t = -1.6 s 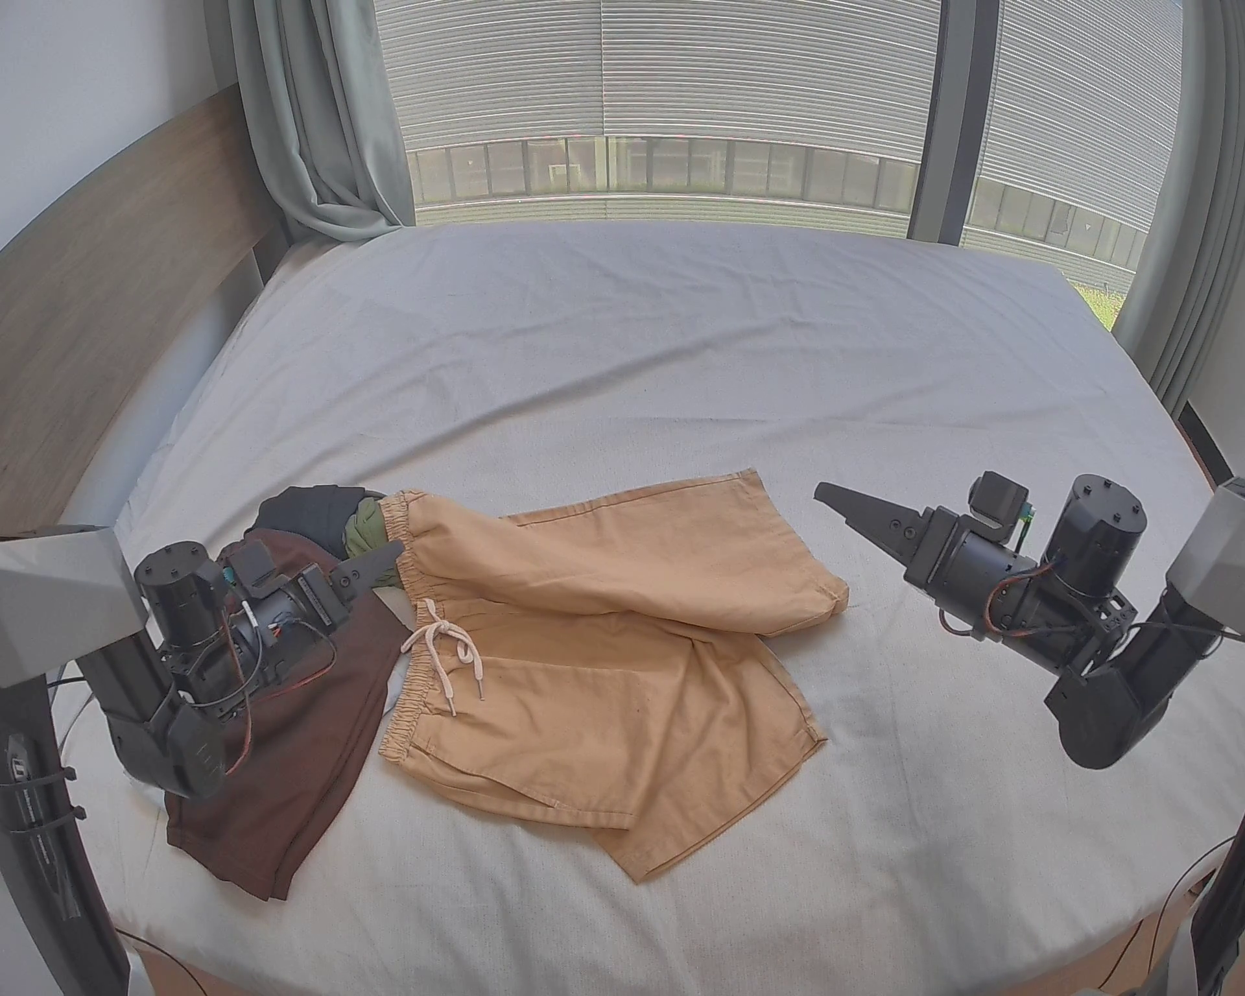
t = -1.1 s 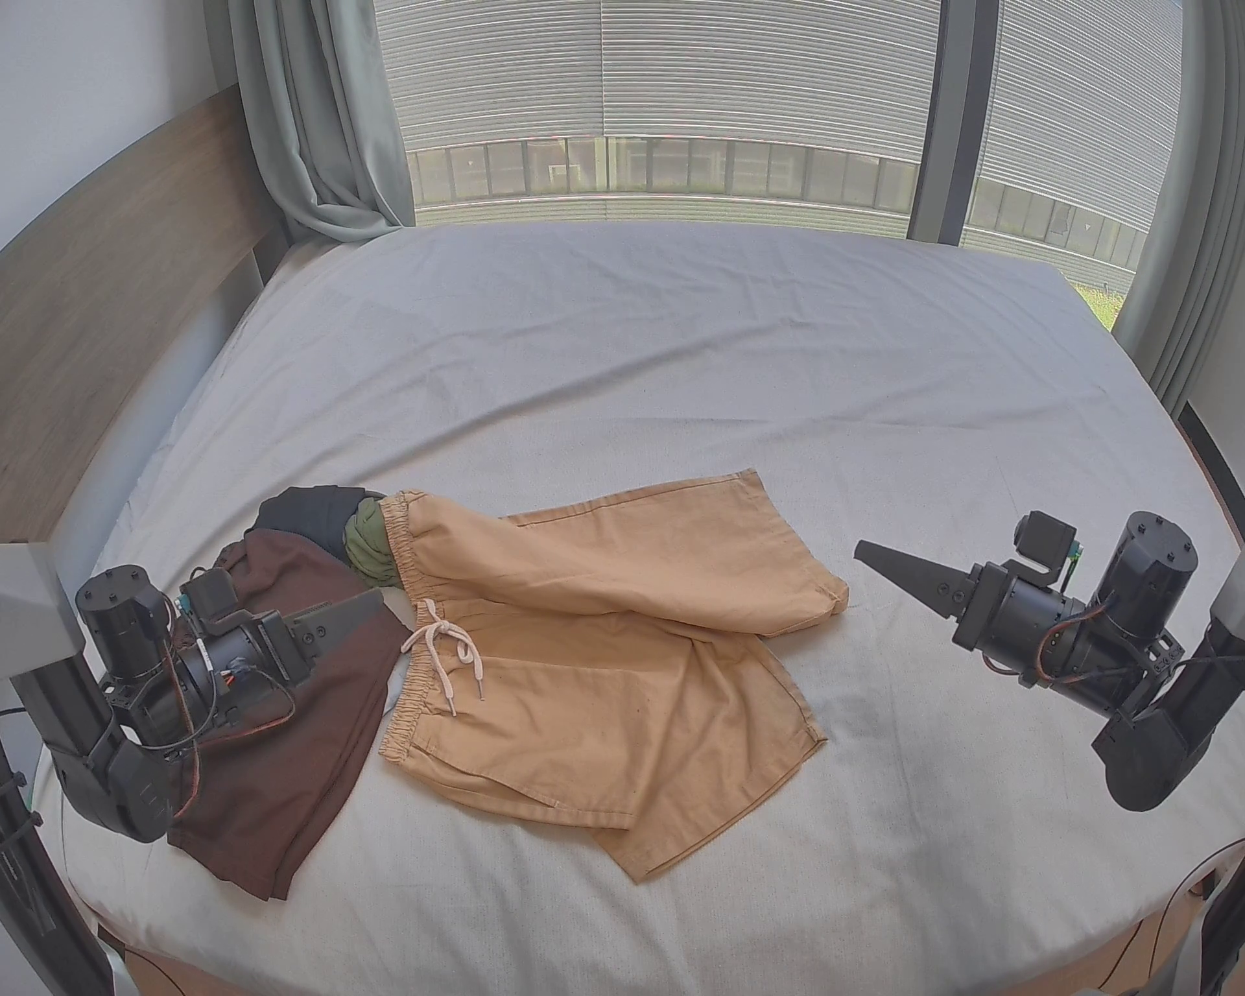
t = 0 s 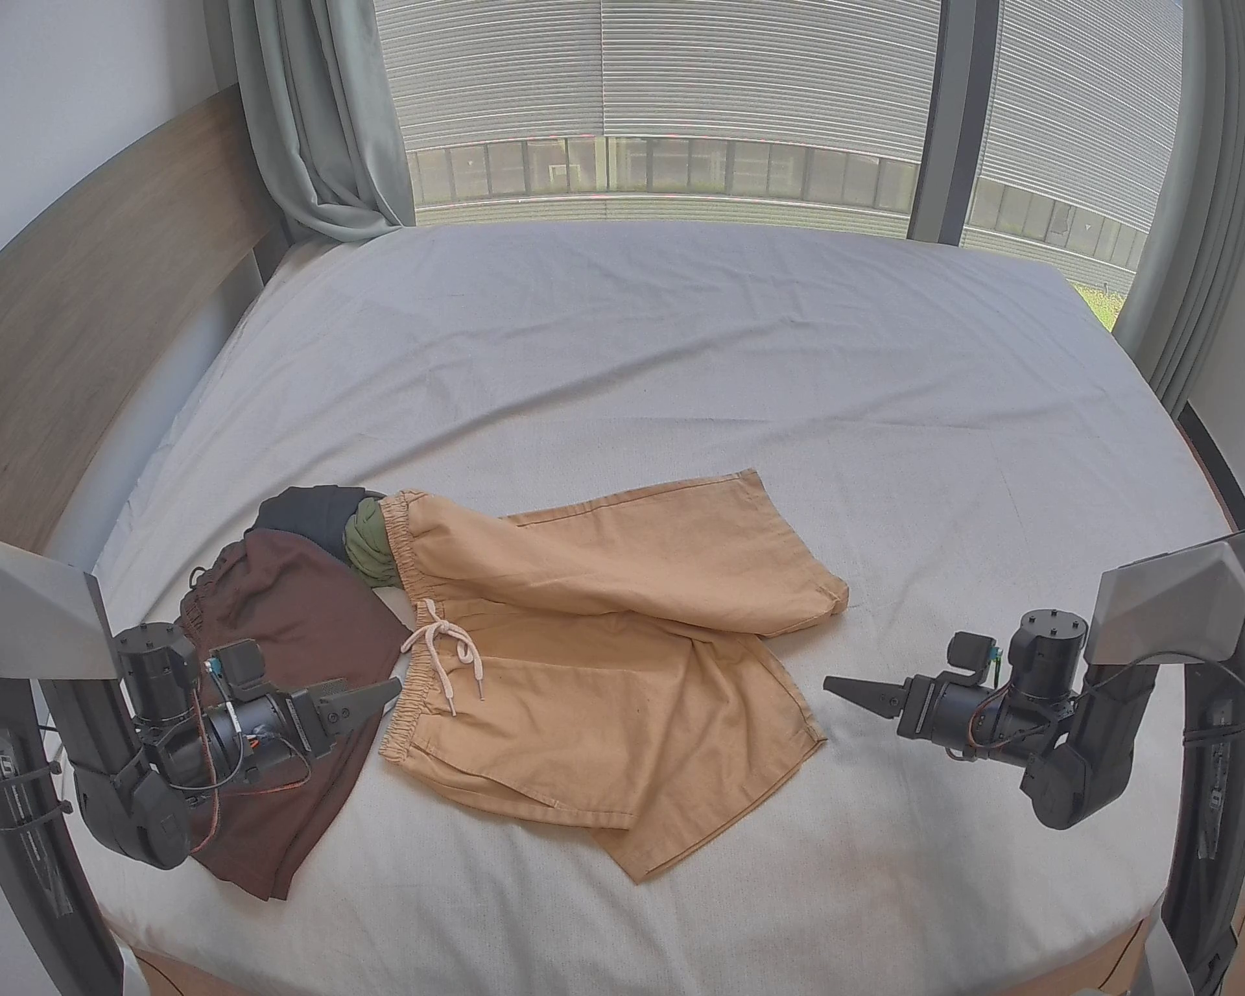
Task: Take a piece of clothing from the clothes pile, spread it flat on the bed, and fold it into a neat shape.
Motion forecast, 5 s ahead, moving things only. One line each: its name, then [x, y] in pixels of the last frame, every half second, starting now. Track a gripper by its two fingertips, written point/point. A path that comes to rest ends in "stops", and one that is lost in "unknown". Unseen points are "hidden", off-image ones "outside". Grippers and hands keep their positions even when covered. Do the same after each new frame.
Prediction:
robot's left gripper: [344, 681]/[394, 684] [348, 686]/[398, 689] [348, 684]/[399, 687] [349, 685]/[399, 688] [349, 685]/[400, 688] [350, 687]/[401, 690] [351, 691]/[402, 694] [358, 710]/[407, 712] [368, 745]/[415, 744] [375, 756]/[422, 754] [380, 750]/[428, 748]
robot's right gripper: [828, 682]/[867, 686] [808, 714]/[852, 718] [785, 736]/[829, 738] [789, 741]/[809, 741] [818, 723]/[820, 723] [844, 657]/[846, 657] [852, 624]/[854, 625] [832, 616]/[875, 629] [837, 598]/[884, 613] stops

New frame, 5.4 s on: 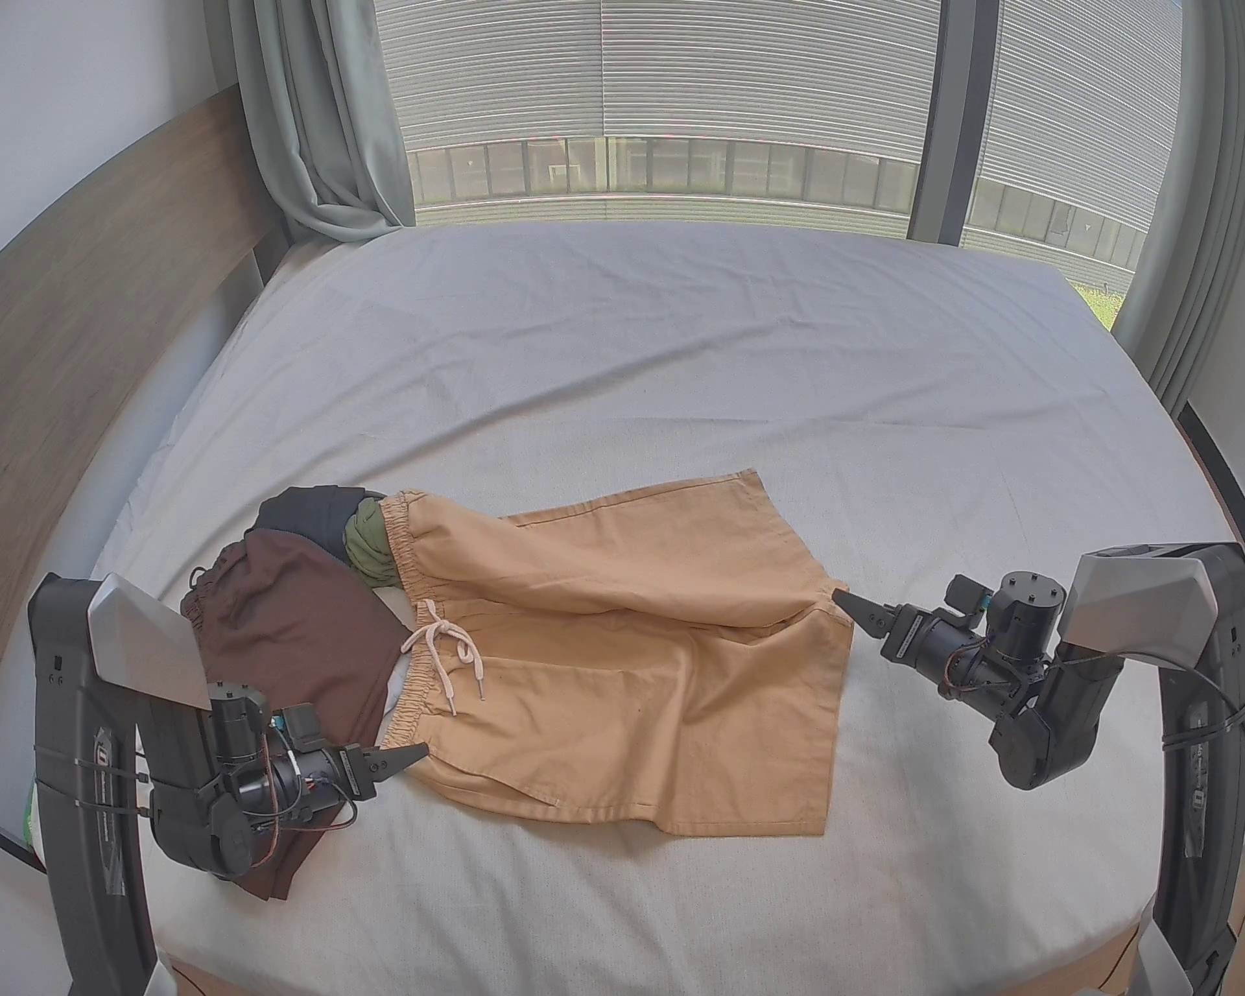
tan drawstring shorts: [619, 656] [619, 656] [619, 656] [619, 656] [619, 656] [619, 656] [619, 656] [619, 656] [620, 657] [621, 665] [622, 685]
robot's left gripper: [391, 749]/[420, 747] [404, 749]/[408, 749] [405, 750]/[409, 750] [406, 752]/[409, 752] [405, 751]/[409, 751] [405, 751]/[409, 751] [405, 751]/[409, 751] [405, 751]/[409, 751] [405, 752]/[409, 752] [403, 780]/[407, 780] [392, 832]/[396, 833]
robot's right gripper: [839, 592]/[887, 607] [825, 704]/[874, 694] [802, 772]/[852, 759] [789, 805]/[840, 789] [772, 827]/[823, 809] [793, 822]/[800, 820] [795, 820]/[799, 819] [770, 818]/[819, 802] [795, 812]/[798, 811] [815, 827]/[818, 826] [830, 843]/[833, 842]

